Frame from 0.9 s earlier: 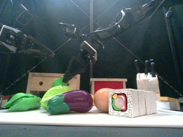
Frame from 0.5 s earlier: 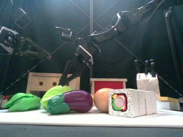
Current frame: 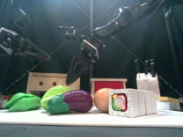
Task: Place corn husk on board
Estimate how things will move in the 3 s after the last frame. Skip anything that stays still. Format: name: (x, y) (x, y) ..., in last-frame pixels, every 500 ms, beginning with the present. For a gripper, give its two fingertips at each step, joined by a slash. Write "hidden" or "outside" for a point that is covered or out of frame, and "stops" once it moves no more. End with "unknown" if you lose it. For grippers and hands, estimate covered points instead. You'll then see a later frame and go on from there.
right gripper: (67, 84)/(68, 85) (79, 84)/(82, 87) (82, 86)/(88, 88) (86, 87)/(95, 90) (83, 95)/(93, 98) (83, 101)/(94, 102) (84, 101)/(93, 103)

